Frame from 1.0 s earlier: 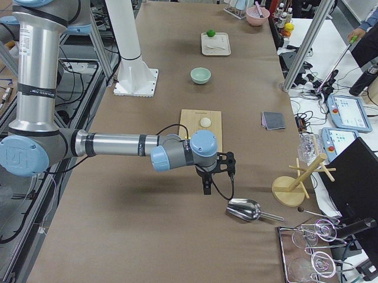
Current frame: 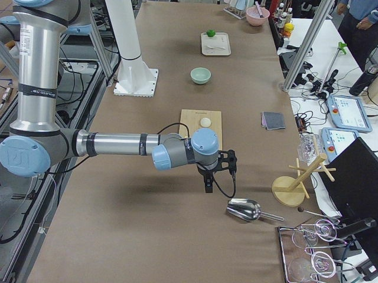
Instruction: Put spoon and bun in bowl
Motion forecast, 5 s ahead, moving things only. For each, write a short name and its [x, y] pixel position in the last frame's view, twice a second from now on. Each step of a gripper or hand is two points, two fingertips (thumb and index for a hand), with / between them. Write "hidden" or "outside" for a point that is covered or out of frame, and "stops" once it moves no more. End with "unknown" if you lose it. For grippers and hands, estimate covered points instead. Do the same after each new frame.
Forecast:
white spoon: [216, 47] [216, 47] [216, 47] [216, 47] [216, 47] [216, 47] [216, 47] [216, 47] [216, 47] [215, 50] [212, 59]
left gripper: [209, 193]/[209, 189] [209, 193]/[209, 190] [209, 192]/[209, 189] [211, 188]/[211, 185] [213, 182]/[213, 179] [215, 160]/[215, 157] [216, 136]/[216, 133] [213, 125]/[213, 122] [212, 123]/[212, 120] [211, 123]/[211, 119] [209, 124]/[209, 120]
right gripper: outside outside outside outside [219, 8]/[219, 6] [219, 23]/[219, 21] [219, 40]/[219, 38] [217, 48]/[217, 45] [217, 49]/[217, 46] [216, 52]/[216, 50] [212, 60]/[212, 58]
hand on the left: [342, 12]/[339, 15] [339, 20]/[335, 23] [337, 26]/[332, 29] [336, 29]/[330, 31] [336, 31]/[330, 32] [335, 32]/[330, 33] [334, 32]/[330, 33] [333, 31]/[331, 34] [334, 29]/[331, 32] [334, 28]/[331, 31] outside
hand on the right: [360, 22]/[357, 27] [360, 33]/[356, 39] [356, 43]/[352, 50] [351, 49]/[347, 56] [346, 50]/[344, 57] [345, 50]/[343, 57] [345, 50]/[343, 57] [345, 50]/[343, 56] [346, 50]/[343, 56] [346, 50]/[343, 56] outside

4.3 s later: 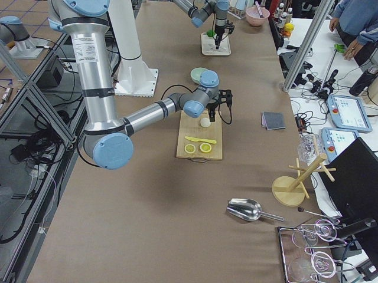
white spoon: [216, 47] [213, 56] [210, 65] [207, 74] [207, 75] [207, 76] [207, 76] hidden hidden [207, 76] [207, 76]
round white bun: [206, 122] [206, 122] [206, 122] [206, 122] [204, 105] [202, 86] [201, 70] hidden hidden [196, 75] [196, 75]
left gripper: [212, 122]/[212, 119] [210, 124]/[210, 119] [208, 125]/[208, 120] [206, 127]/[206, 120] [204, 109]/[204, 103] [203, 90]/[203, 84] [202, 76]/[202, 70] [208, 89]/[208, 85] [213, 102]/[213, 99] [222, 132]/[222, 129] [226, 161]/[226, 158]
right gripper: [217, 50]/[217, 47] [213, 58]/[213, 55] [209, 66]/[209, 63] [205, 74]/[205, 71] [211, 59]/[212, 56] [218, 42]/[220, 40] [224, 26]/[227, 25] [224, 21]/[226, 19] [223, 15]/[226, 13] [219, 11]/[221, 10] [215, 10]/[217, 9]
hand on the left: [334, 28]/[331, 31] outside outside outside outside outside [346, 13]/[342, 16] [345, 20]/[341, 23] [345, 26]/[341, 29] [343, 28]/[339, 31] [340, 27]/[337, 30]
hand on the right: [346, 50]/[343, 56] outside outside outside outside outside outside outside [357, 45]/[354, 51] [354, 44]/[351, 50] [350, 43]/[347, 49]

